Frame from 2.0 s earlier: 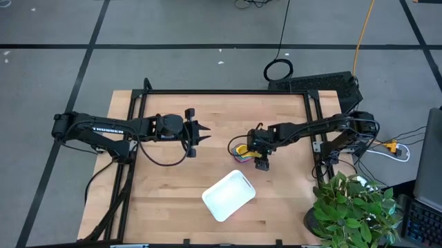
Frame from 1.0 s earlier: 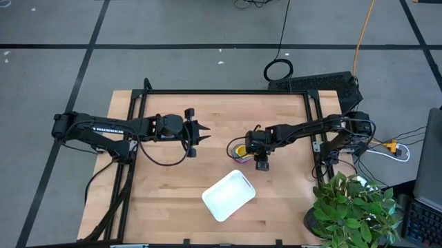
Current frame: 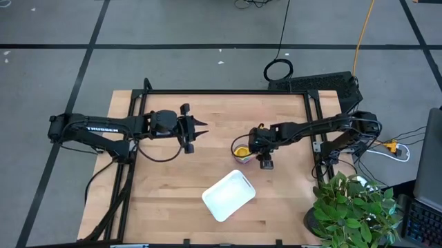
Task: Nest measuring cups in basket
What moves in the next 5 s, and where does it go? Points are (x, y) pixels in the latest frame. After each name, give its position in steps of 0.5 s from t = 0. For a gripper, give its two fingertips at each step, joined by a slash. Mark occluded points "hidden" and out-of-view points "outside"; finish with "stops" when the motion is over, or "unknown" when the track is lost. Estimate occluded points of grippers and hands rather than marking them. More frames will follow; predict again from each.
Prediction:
stack of colorful measuring cups: (247, 153) (246, 153) (246, 154) (246, 154) (243, 160) (237, 175) (231, 188) (229, 192) stops
robot's left gripper: (208, 125)/(209, 131) (208, 125)/(209, 131) (208, 125)/(209, 131) (208, 125)/(209, 131) (208, 125)/(208, 131) (204, 119)/(205, 125) (197, 112)/(198, 117) (198, 115)/(199, 121) (197, 116)/(198, 122) (168, 117)/(168, 121) (177, 130)/(177, 130)
robot's right gripper: (256, 158)/(255, 151) (254, 158)/(253, 149) (254, 157)/(253, 152) (254, 157)/(253, 151) (253, 155)/(253, 149) (249, 161)/(247, 154) (242, 187)/(239, 181) (239, 192)/(236, 186) (239, 185)/(234, 172) (279, 132)/(278, 123) (300, 129)/(300, 128)

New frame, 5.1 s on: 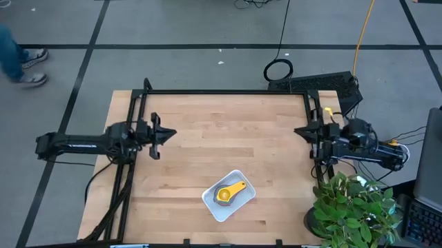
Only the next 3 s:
robot's right gripper: (296, 130)/(296, 130) (282, 139)/(282, 139) stops

